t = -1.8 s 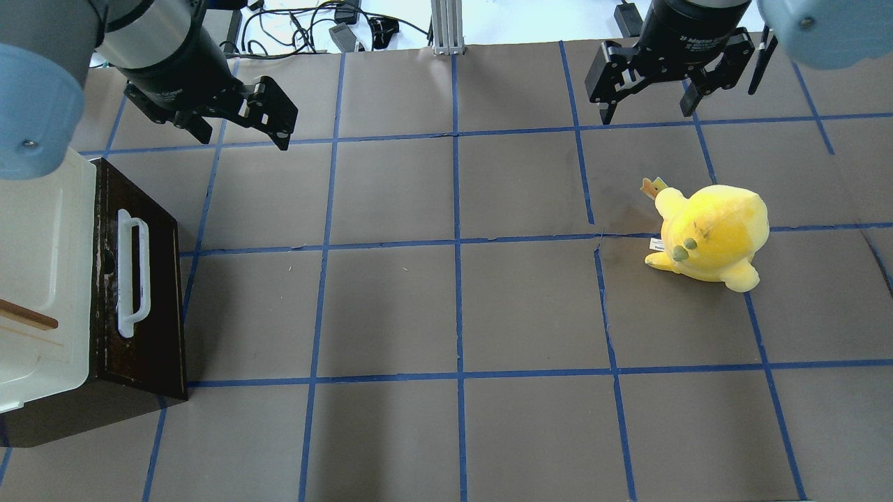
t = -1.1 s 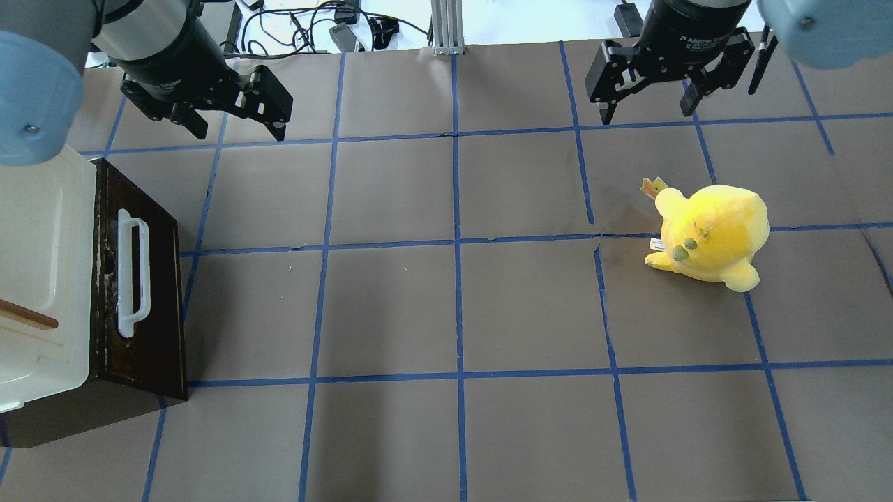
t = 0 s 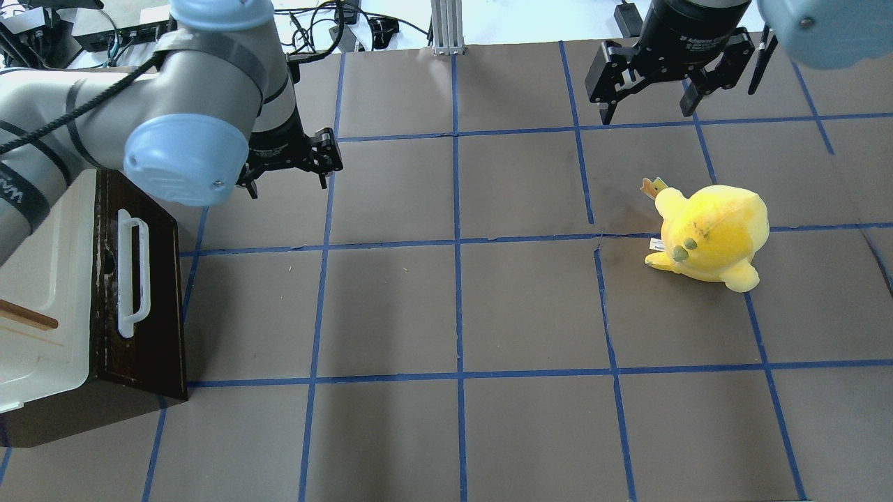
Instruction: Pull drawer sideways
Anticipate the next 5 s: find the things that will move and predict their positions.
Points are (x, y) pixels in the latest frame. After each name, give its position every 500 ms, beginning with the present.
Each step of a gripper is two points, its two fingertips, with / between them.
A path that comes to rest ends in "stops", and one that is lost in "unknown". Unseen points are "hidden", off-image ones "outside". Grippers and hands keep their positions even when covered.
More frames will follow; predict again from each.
robot's left gripper: (256, 192)/(319, 183) (229, 227)/(290, 227) (183, 242)/(241, 255) (149, 235)/(204, 254) (124, 238)/(177, 261) (119, 235)/(168, 258) (118, 239)/(160, 261) (120, 243)/(158, 263) (122, 247)/(157, 264) stops

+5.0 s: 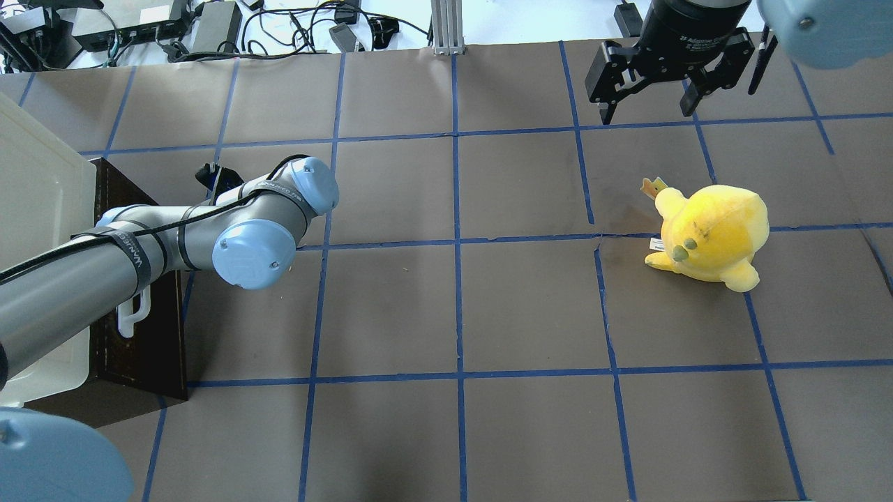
dark wooden drawer with white handle: (78, 284) (78, 284) (78, 284) (78, 284) (80, 282) (88, 279) (99, 275) (113, 270) (127, 268) (141, 265) (148, 264)
robot's left gripper: (124, 252)/(151, 265) (126, 254)/(147, 265) (128, 256)/(145, 264) (131, 257)/(142, 263) (133, 253)/(145, 258) (139, 251)/(150, 256) (155, 241)/(166, 247) (174, 234)/(185, 240) (198, 229)/(208, 235) (203, 229)/(213, 235) (207, 227)/(217, 234)

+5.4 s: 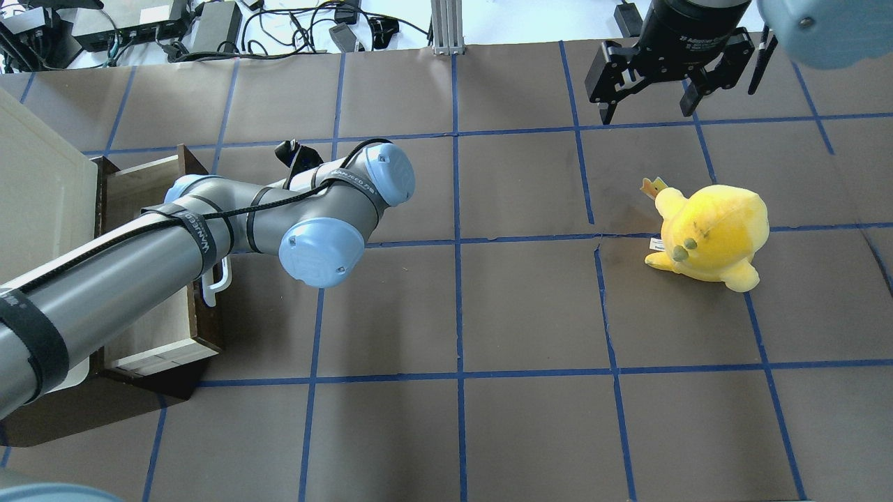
robot's left gripper: (211, 227)/(222, 233) (213, 227)/(224, 234) (197, 218)/(236, 242) (192, 215)/(232, 240) (194, 204)/(234, 230) (195, 205)/(236, 231) (191, 207)/(232, 233) (185, 210)/(227, 235) (188, 193)/(232, 219) (216, 163)/(271, 188) (227, 158)/(289, 169)

